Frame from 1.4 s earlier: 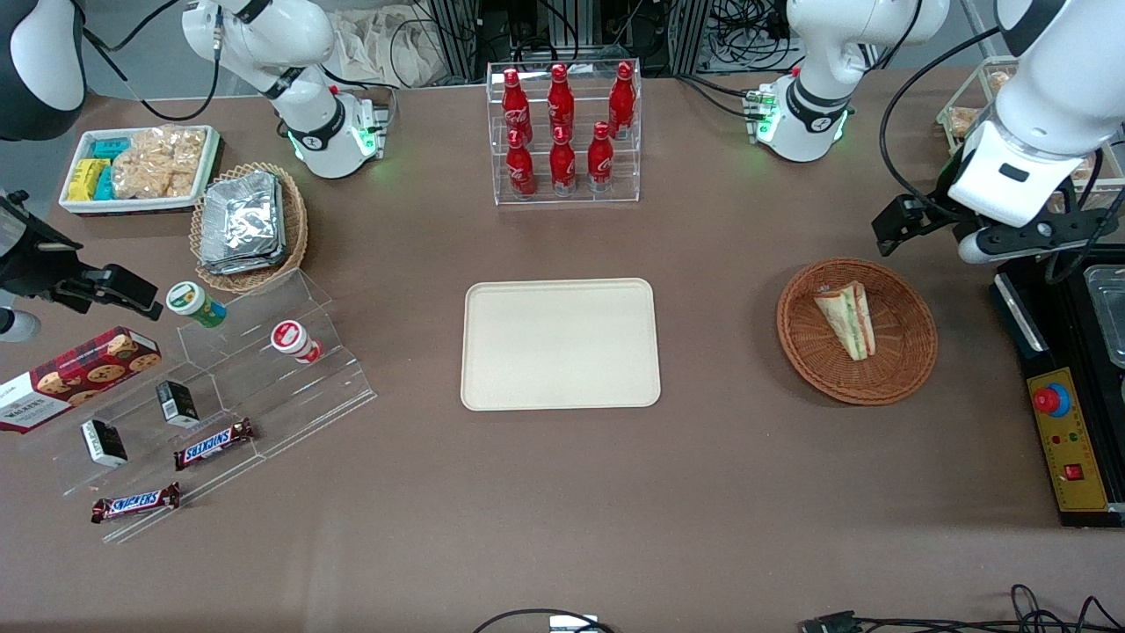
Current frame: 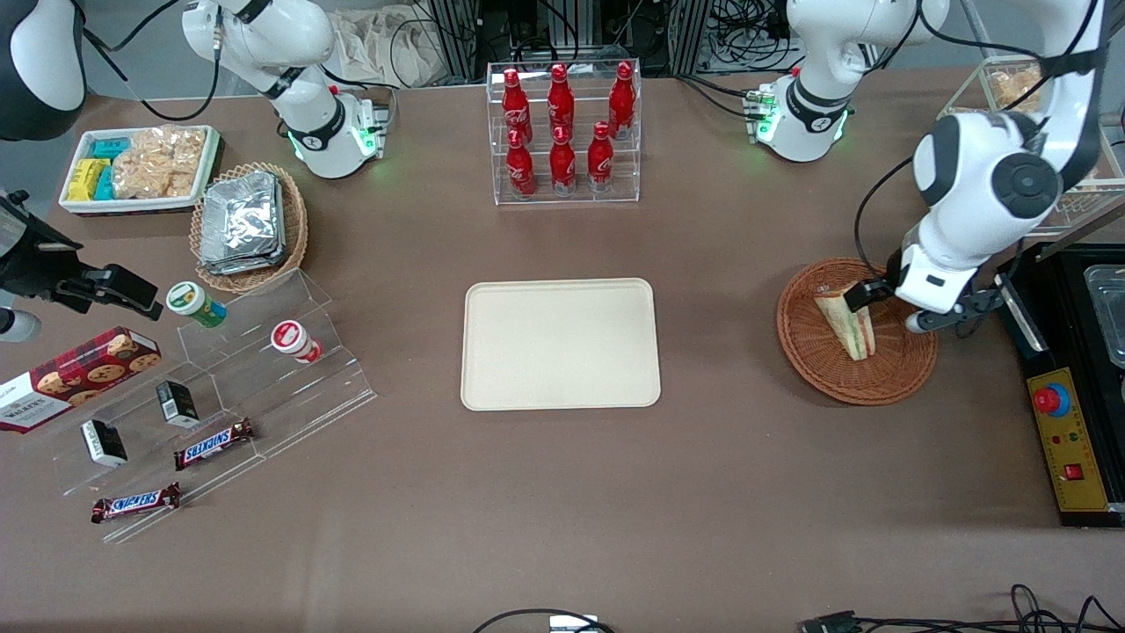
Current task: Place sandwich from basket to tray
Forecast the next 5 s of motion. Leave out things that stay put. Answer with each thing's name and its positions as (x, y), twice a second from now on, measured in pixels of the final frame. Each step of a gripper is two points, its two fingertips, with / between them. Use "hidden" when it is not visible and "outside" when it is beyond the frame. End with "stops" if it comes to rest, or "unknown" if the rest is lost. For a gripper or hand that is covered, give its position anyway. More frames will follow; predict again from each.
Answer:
wrapped triangular sandwich: (847, 318) (847, 318) (847, 320) (856, 311) (885, 282) (906, 256) (784, 281) (662, 306) (629, 331) (629, 347) (629, 350)
gripper: (854, 308)/(901, 291) (831, 323)/(873, 307) (829, 326)/(861, 314) (845, 317)/(856, 313) (911, 273)/(921, 269) (892, 257)/(905, 254) (685, 258)/(698, 257) (635, 273)/(646, 272) (625, 316)/(634, 316) (624, 345)/(633, 345) (613, 349)/(645, 347)

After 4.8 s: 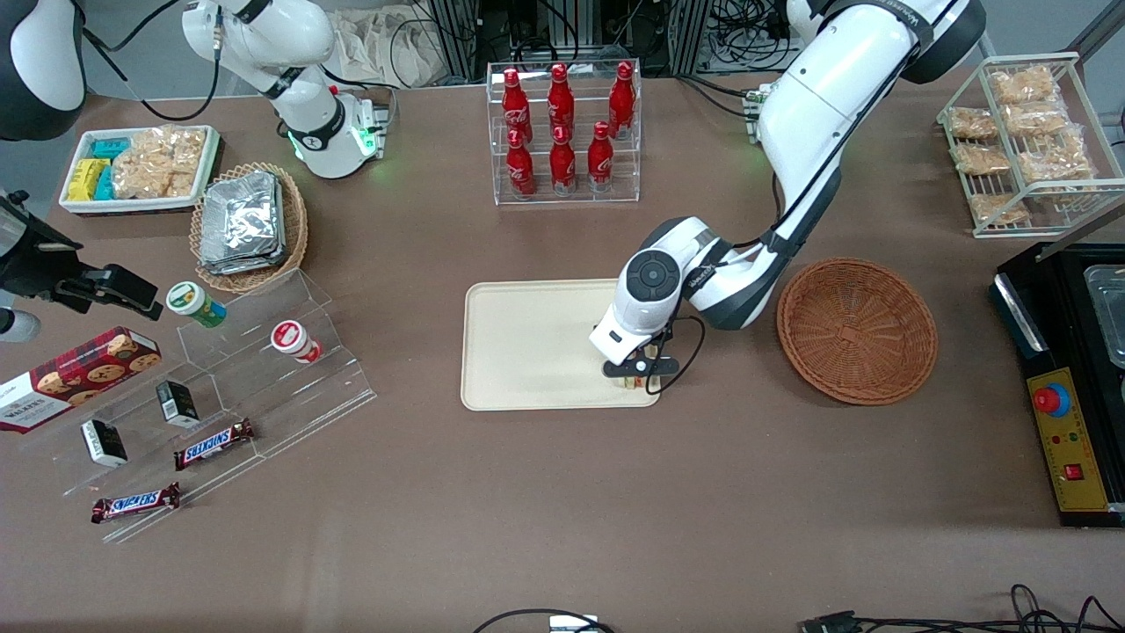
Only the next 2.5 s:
gripper: (620, 347)/(639, 346) (613, 348)/(662, 342) (697, 318)/(756, 303) (846, 270)/(909, 251) (954, 242)/(1018, 227) (959, 249)/(1028, 234)

